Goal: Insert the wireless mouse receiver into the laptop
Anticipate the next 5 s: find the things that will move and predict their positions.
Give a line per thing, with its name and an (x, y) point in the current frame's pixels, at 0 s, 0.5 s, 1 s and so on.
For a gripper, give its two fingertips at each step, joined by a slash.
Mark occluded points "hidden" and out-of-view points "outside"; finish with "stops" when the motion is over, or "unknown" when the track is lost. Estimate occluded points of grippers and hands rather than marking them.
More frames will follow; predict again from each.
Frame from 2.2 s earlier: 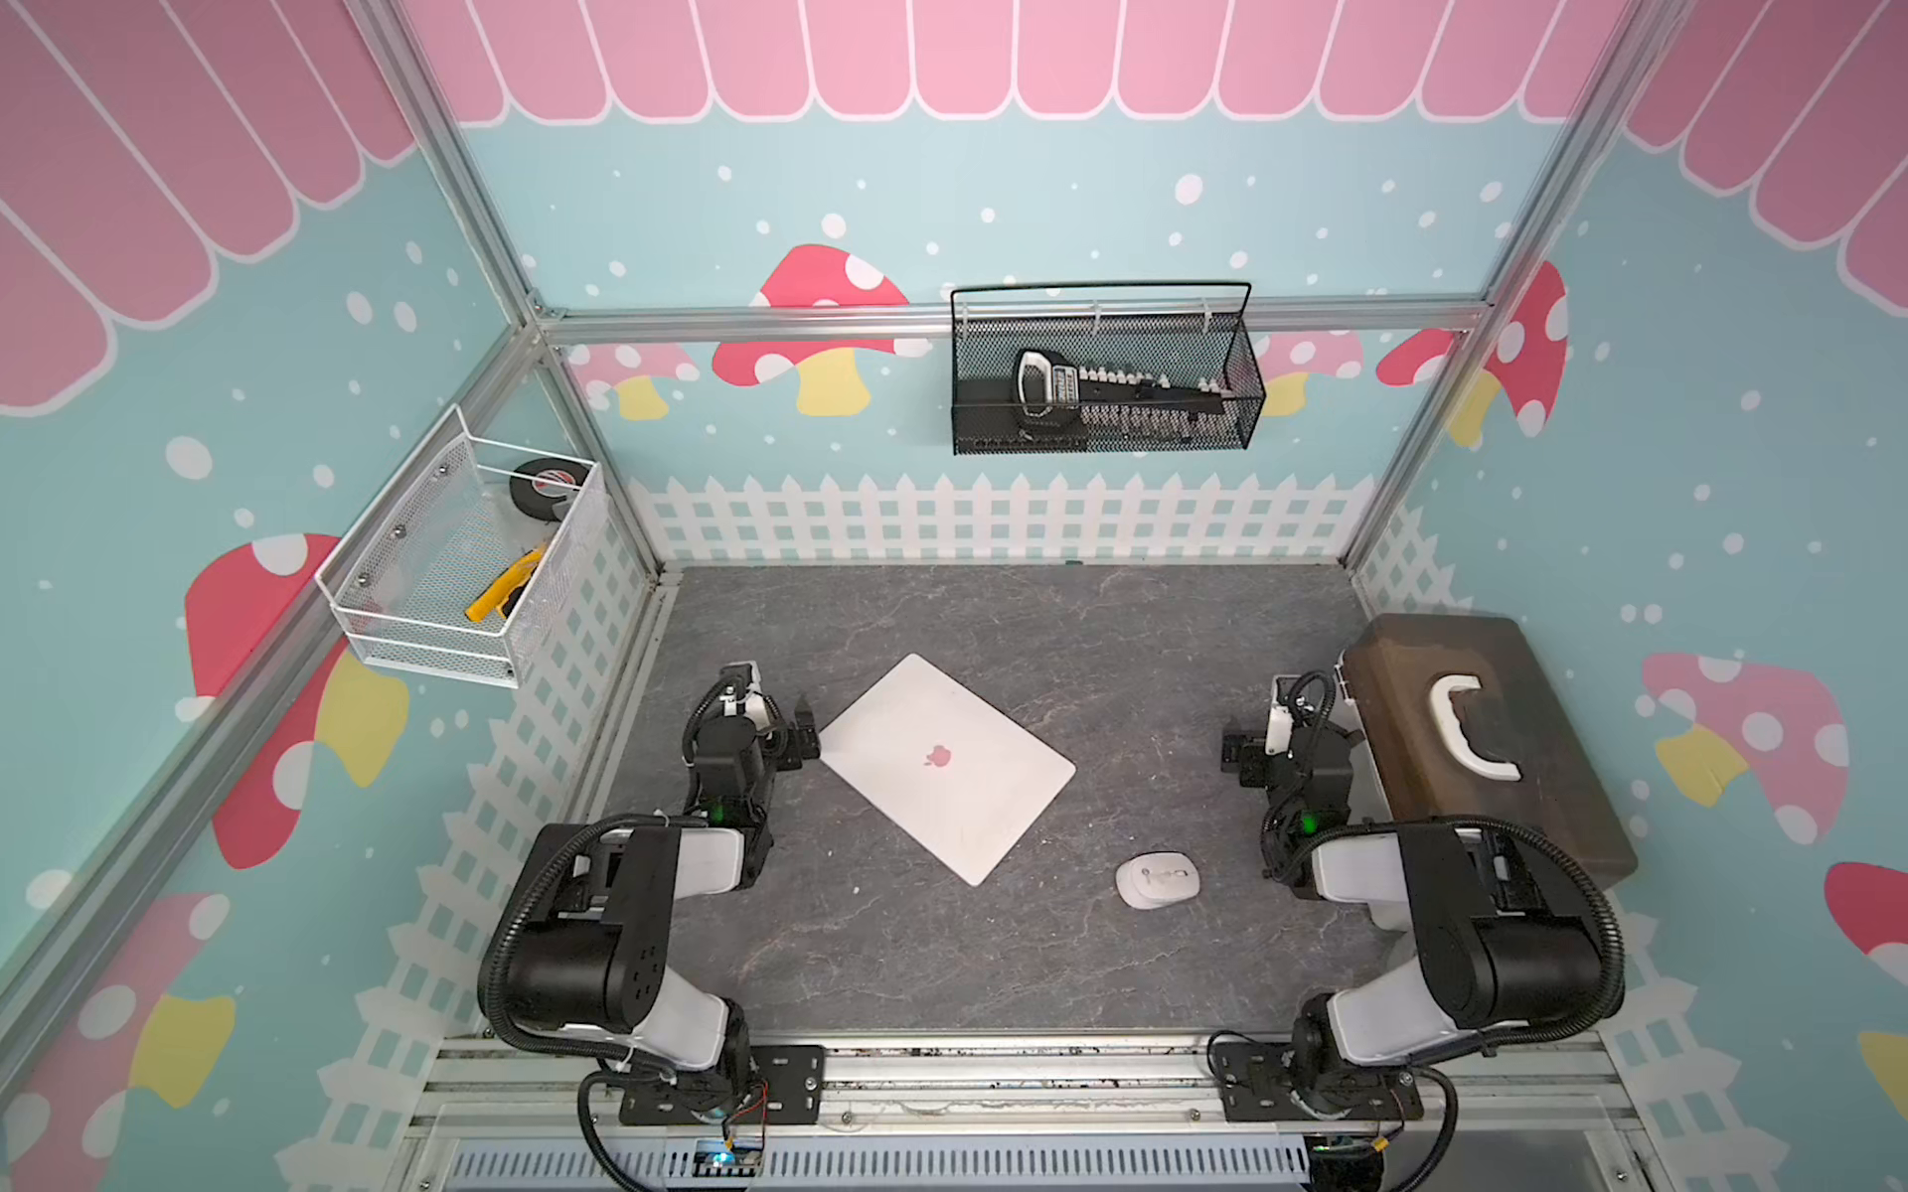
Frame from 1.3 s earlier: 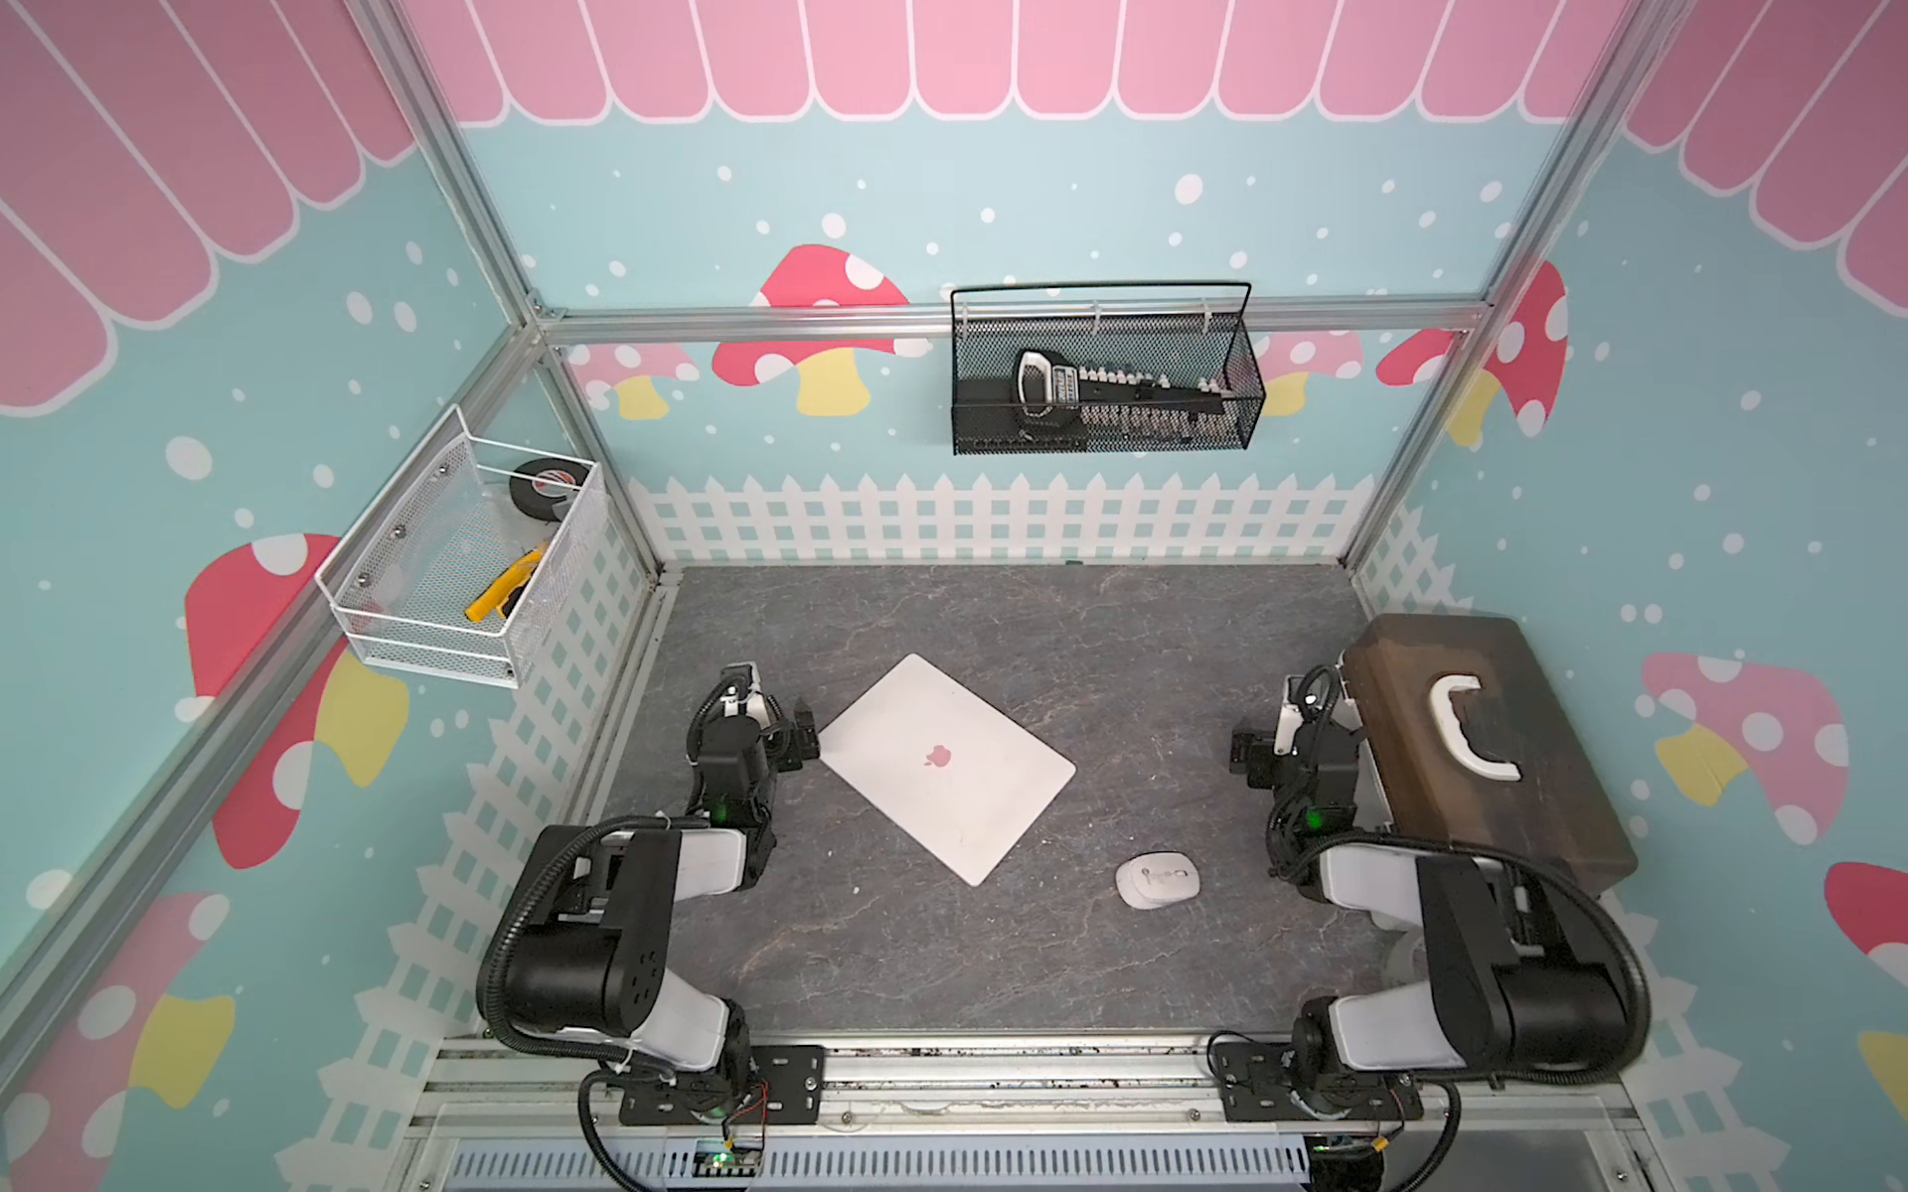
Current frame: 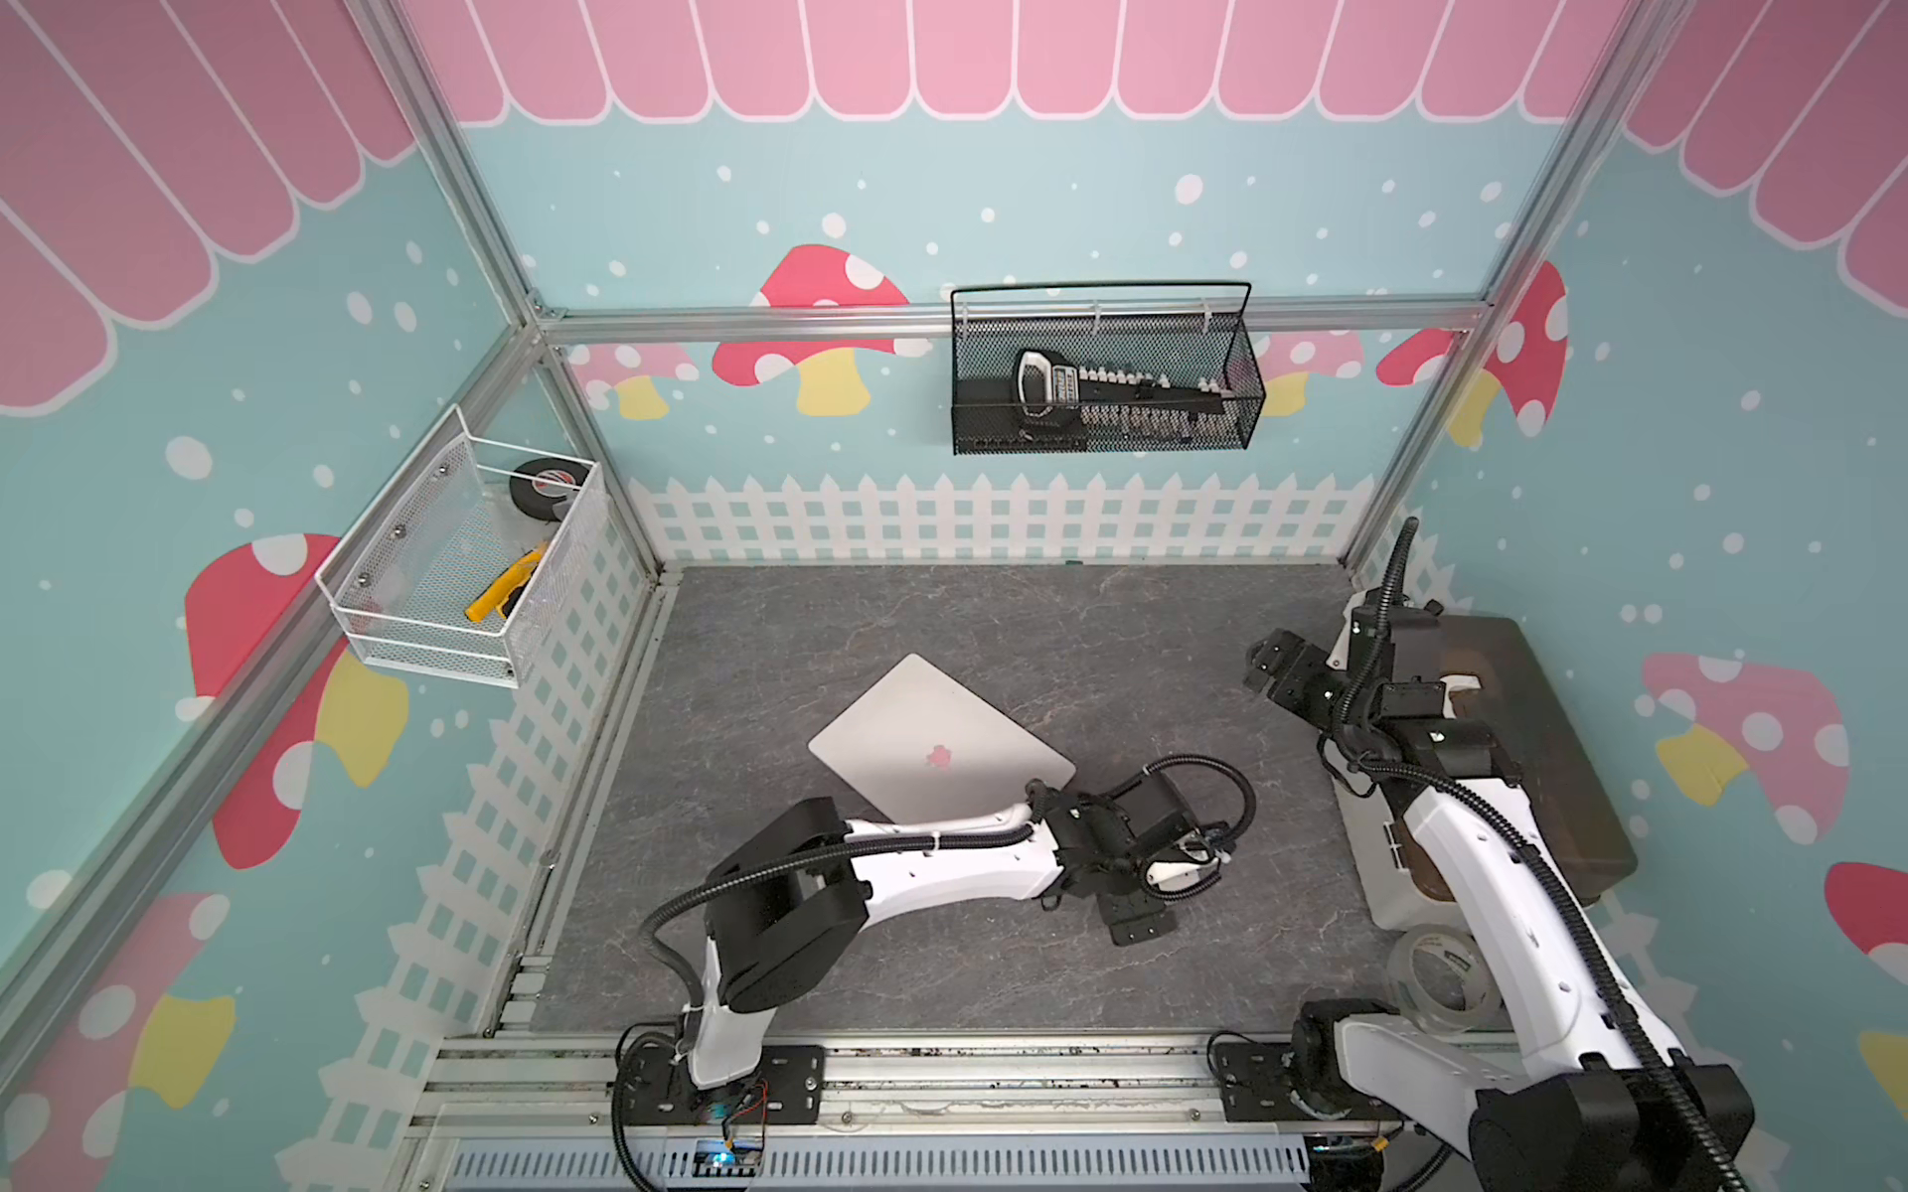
white wireless mouse: (1157, 879) hidden hidden (1094, 766) (1029, 689) (984, 635) (993, 645) (1000, 644) (1005, 639) (1000, 672) (987, 708)
white mouse battery cover: hidden hidden hidden hidden hidden (987, 650) (996, 659) (1003, 656) (1010, 649) (1006, 683) (994, 718)
robot's left gripper: (1135, 836)/(1159, 918) (1150, 845)/(1172, 920) (1150, 844)/(1164, 886) (1074, 762)/(1102, 788) (944, 613)/(958, 596) (983, 648)/(990, 622) (986, 655)/(996, 628) (995, 656)/(1006, 630) (994, 651)/(1009, 624) (928, 629)/(971, 585) (939, 722)/(981, 684)
robot's right gripper: (1253, 650)/(1320, 689) (1263, 640)/(1331, 681) (1263, 640)/(1330, 680) (1234, 629)/(1297, 660) (1086, 689)/(1129, 682) (1028, 716)/(1067, 696) (988, 679)/(1026, 655) (982, 669)/(1009, 653) (992, 661)/(1009, 651) (1010, 695)/(1023, 679) (994, 727)/(1001, 711)

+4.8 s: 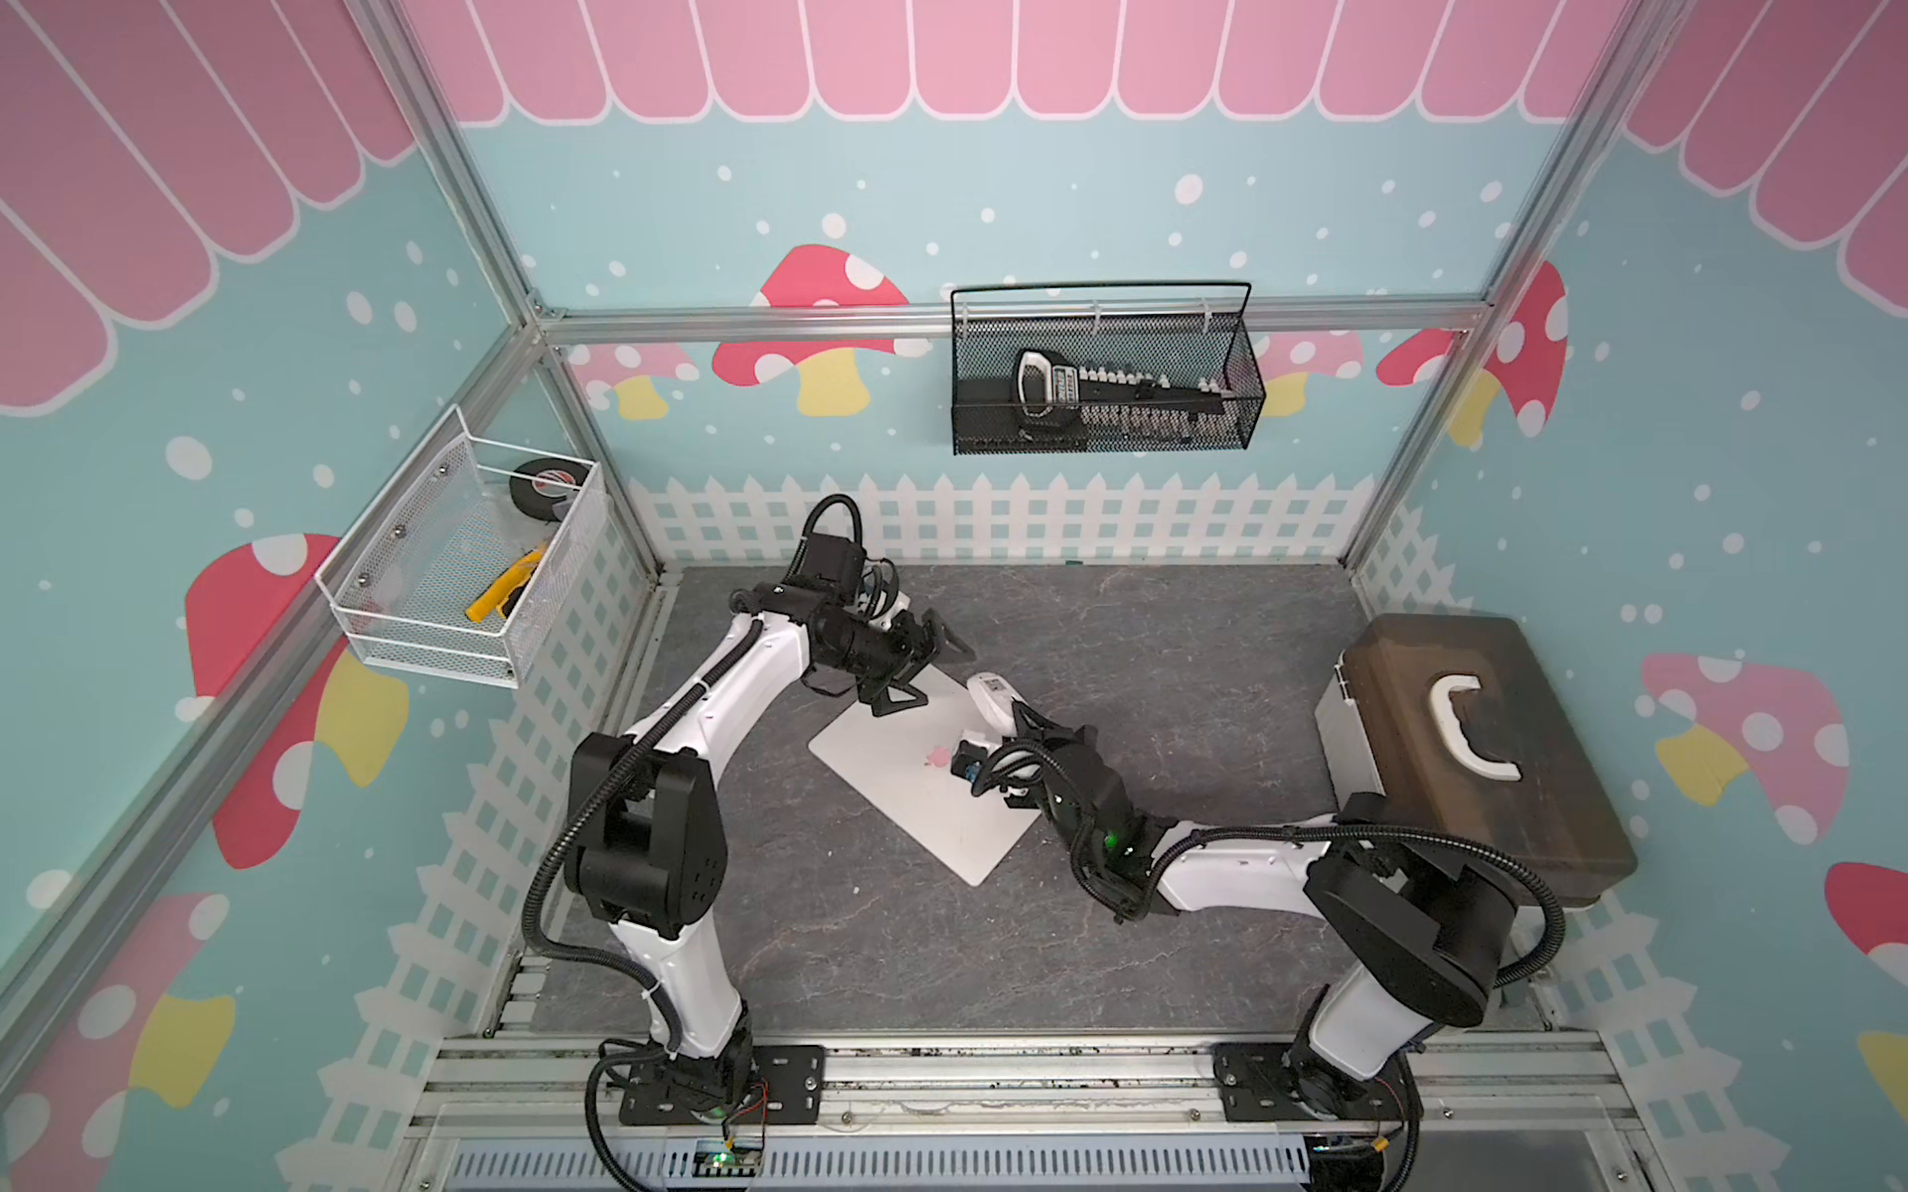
white mouse battery cover: (999, 715) (989, 722) (989, 722) (997, 709) (1001, 694) (1005, 696) (1027, 703) (1034, 703) stops
robot's left gripper: (929, 697)/(972, 658) (958, 719)/(991, 688) (972, 705)/(986, 690) (979, 689)/(984, 684) (976, 670)/(981, 663) (976, 677)/(981, 672) (995, 687)/(999, 682) (1008, 688)/(1012, 684) stops
robot's right gripper: (1008, 726)/(1016, 709) (990, 728)/(997, 713) (991, 727)/(1001, 705) (985, 728)/(1009, 689) (989, 750)/(1030, 694) (1053, 681)/(1094, 680) (1030, 724)/(1060, 738) (1024, 702)/(1047, 716) (1028, 700)/(1040, 709) stops

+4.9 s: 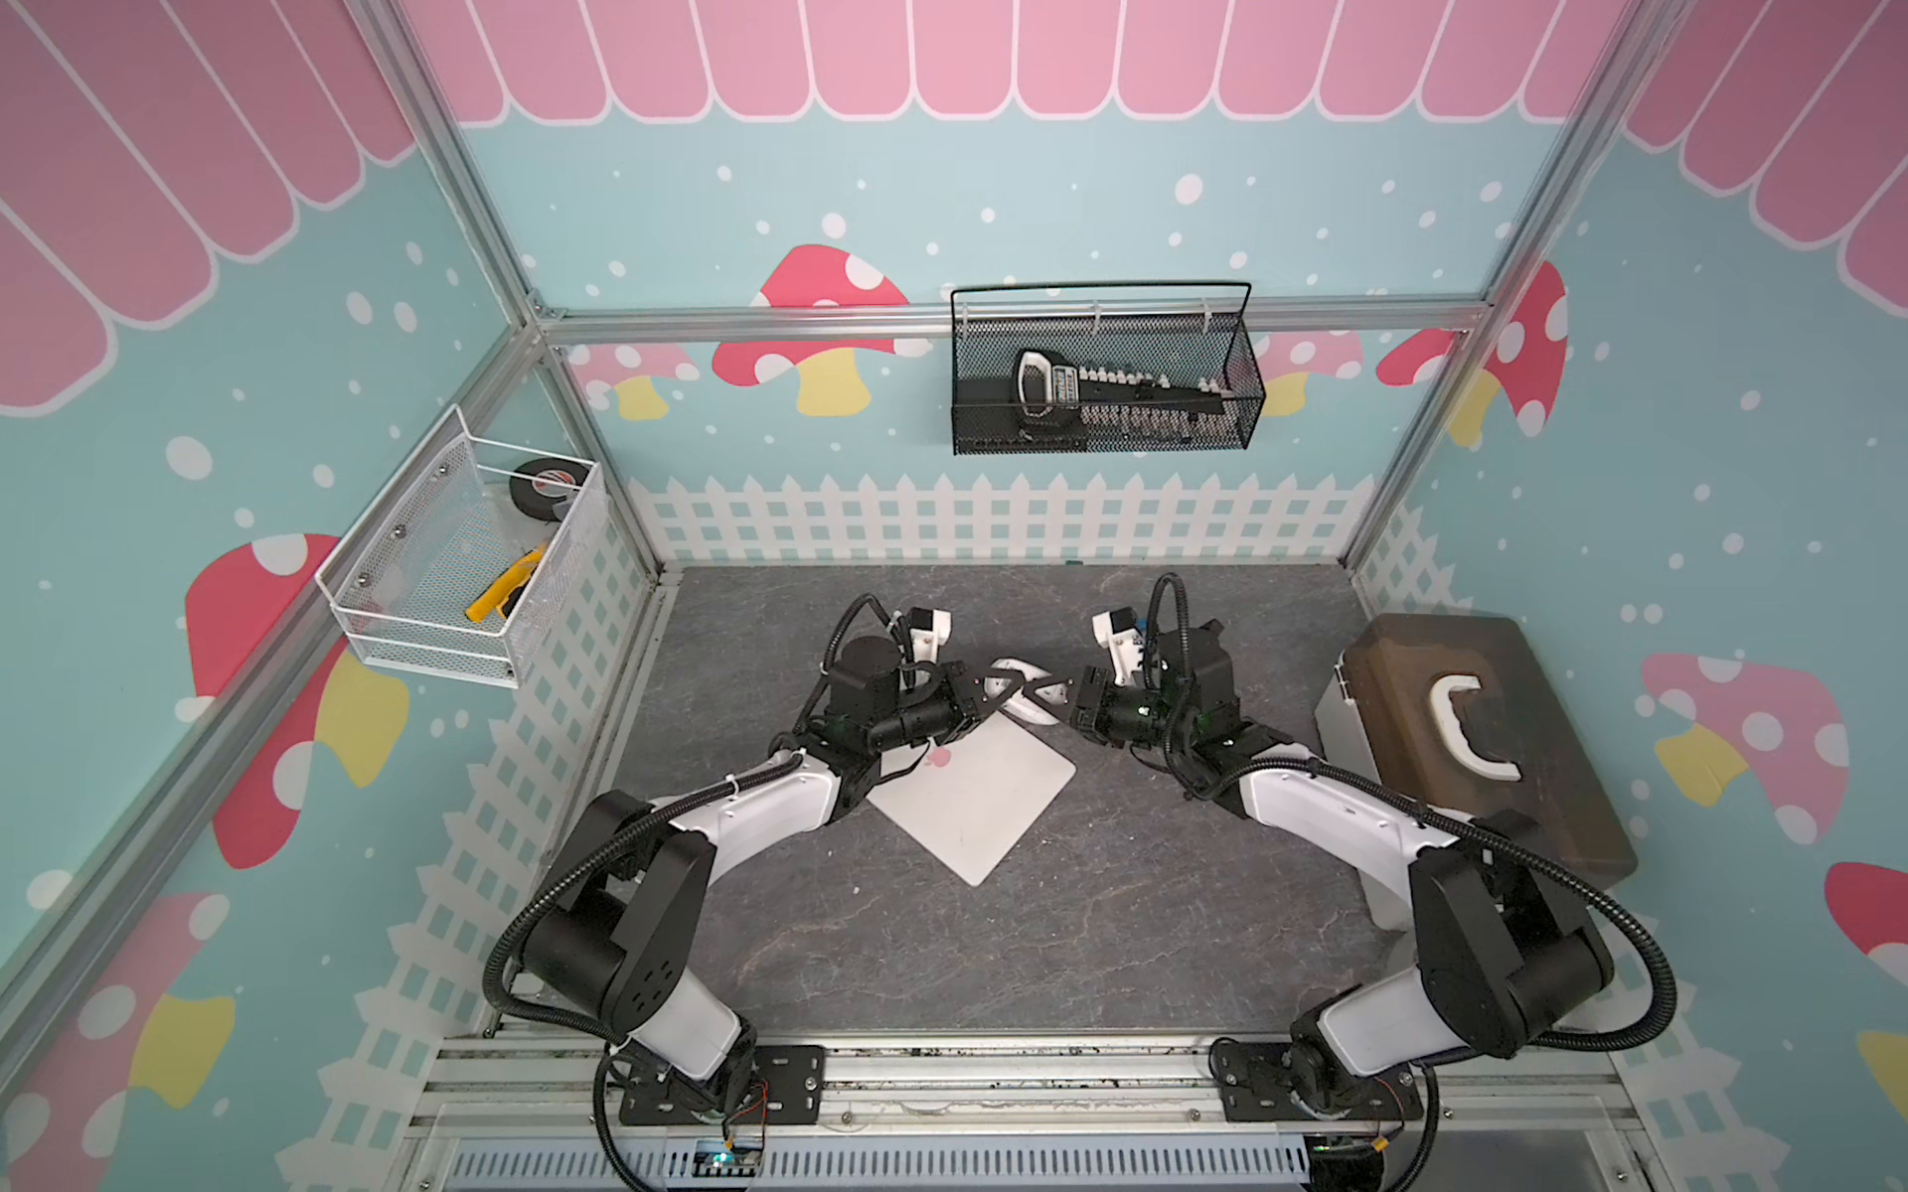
white wireless mouse: (1026, 691) (1023, 685) (1017, 681) (995, 679) (969, 685) (969, 703) (984, 726) (993, 747) (978, 756) (963, 766) (961, 769)
white mouse battery cover: (1043, 700) (1041, 696) (1051, 762) (1083, 855) (1094, 876) stops
small USB receiver: hidden hidden (1031, 679) (1013, 679) (987, 685) (986, 702) (1000, 724) (1008, 744) (993, 755) (978, 766) (976, 768)
robot's left gripper: (1017, 686)/(1022, 682) (1017, 682)/(1021, 678) (1001, 673)/(1005, 669) (994, 677)/(999, 673) (947, 676)/(953, 672) (946, 694)/(952, 690) (966, 713)/(973, 711) (991, 745)/(997, 742) (970, 755)/(977, 752) (953, 763)/(961, 759) (947, 768)/(954, 764)
robot's right gripper: (1025, 689)/(1041, 700) (1026, 686)/(1043, 699) (1044, 689)/(1057, 699) (1051, 703)/(1071, 714) (1090, 781)/(1119, 781) (1097, 859)/(1125, 852) (1081, 779)/(1108, 777) (1078, 726)/(1097, 737) (1051, 724)/(1067, 744) (1025, 733)/(1041, 760) (1001, 741)/(1017, 770)

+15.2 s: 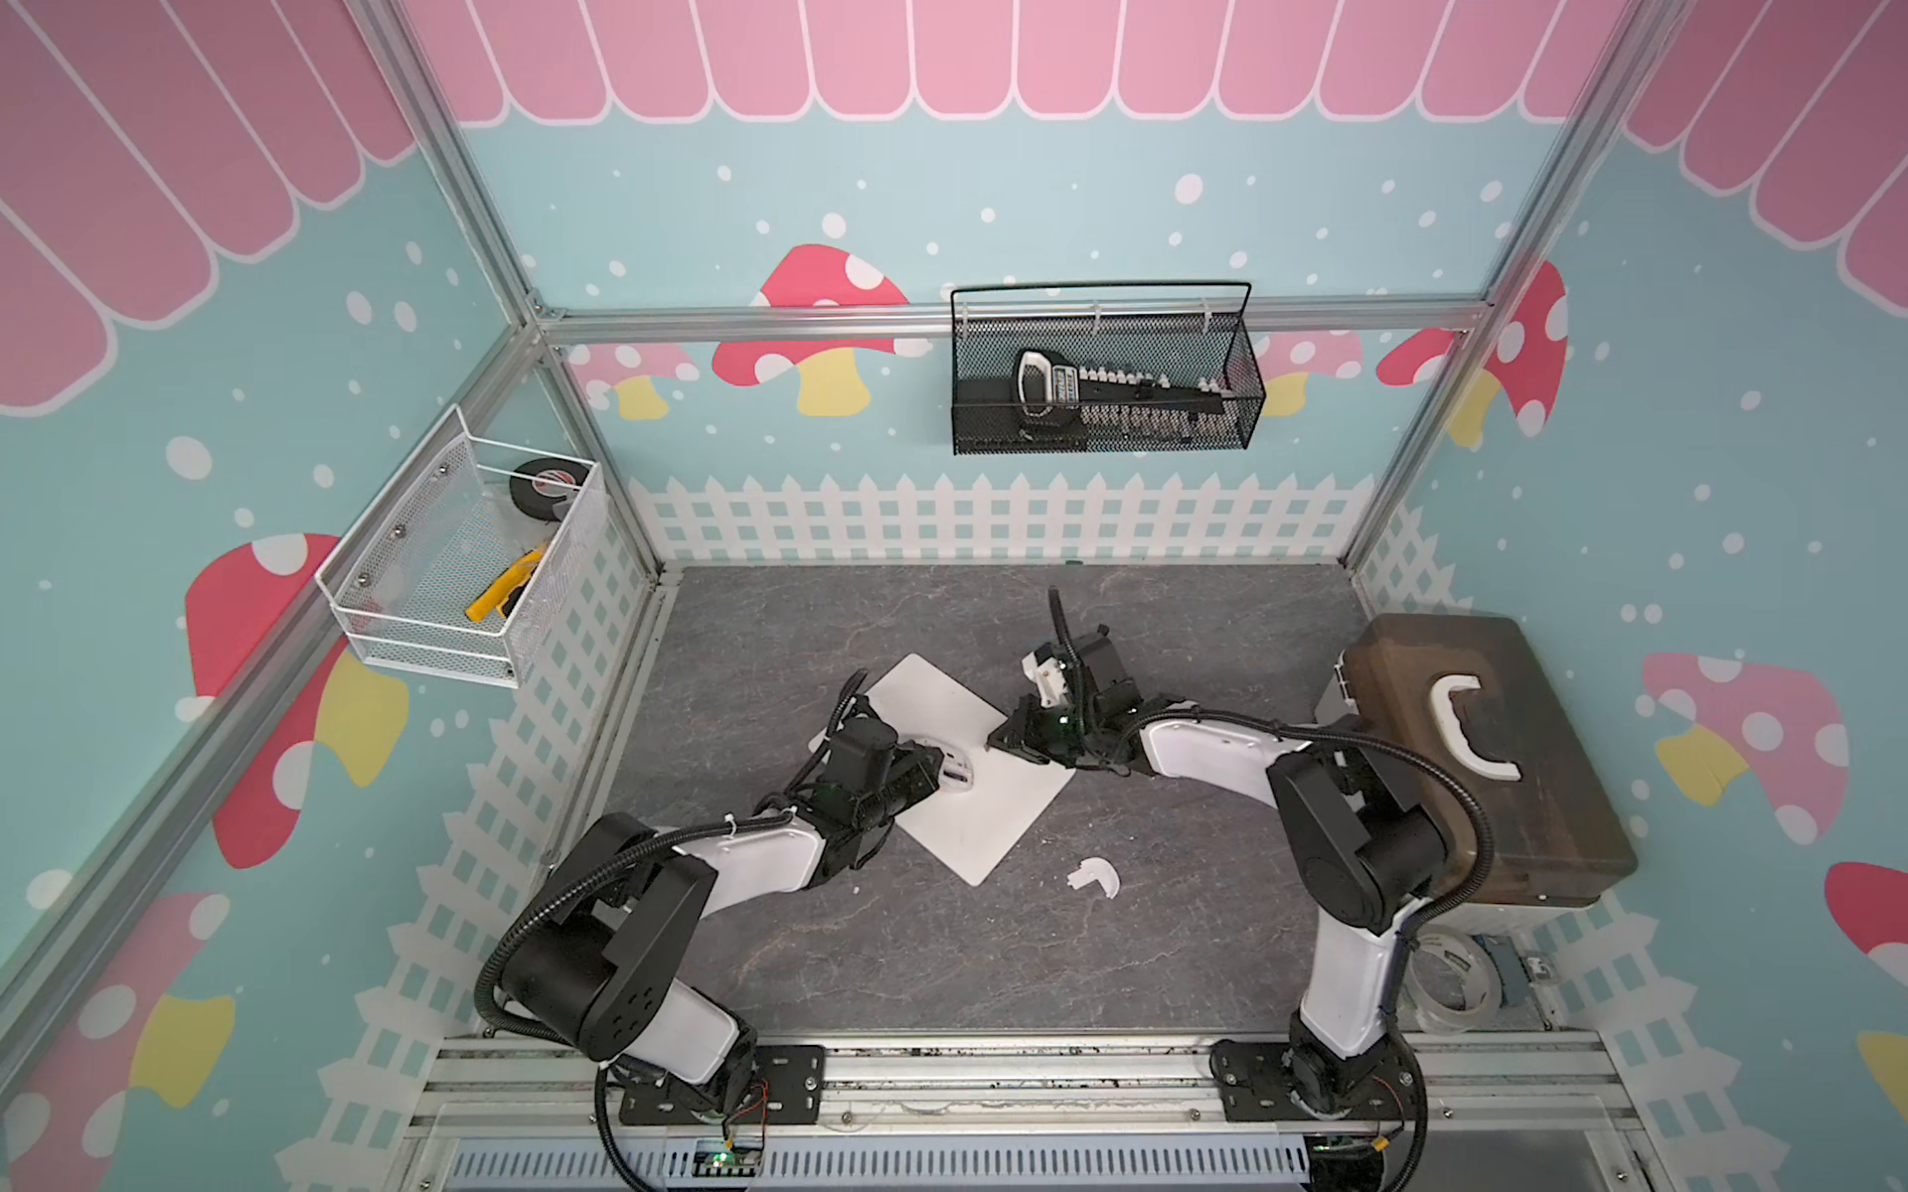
white wireless mouse: (939, 763) (1012, 753) (1157, 768) (1159, 802) (1155, 802) (1154, 802) (1154, 802) (1154, 802) (1154, 802) hidden hidden
small USB receiver: (984, 745) (1106, 700) (1201, 695) (1199, 700) (1182, 719) (1128, 792) (1093, 809) (1090, 817) (1094, 797) (1035, 786) (1017, 784)
robot's left gripper: (930, 763)/(938, 758) (1007, 732)/(1014, 729) (1154, 758)/(1162, 758) (1131, 777)/(1176, 782) (1037, 648)/(1100, 658) (818, 654)/(877, 646) (829, 680)/(886, 671) (832, 681)/(889, 670) (829, 702)/(886, 691) (837, 710)/(892, 702) (839, 713)/(894, 705)
robot's right gripper: (991, 739)/(991, 740) (1117, 693)/(1117, 693) (1204, 694)/(1204, 695) (1204, 696)/(1204, 697) (1194, 709)/(1195, 709) (1123, 791)/(1124, 791) (1098, 810)/(1098, 810) (1091, 811)/(1106, 819) (1074, 772)/(1100, 780) (1037, 786)/(1069, 800) (1020, 783)/(1045, 797)

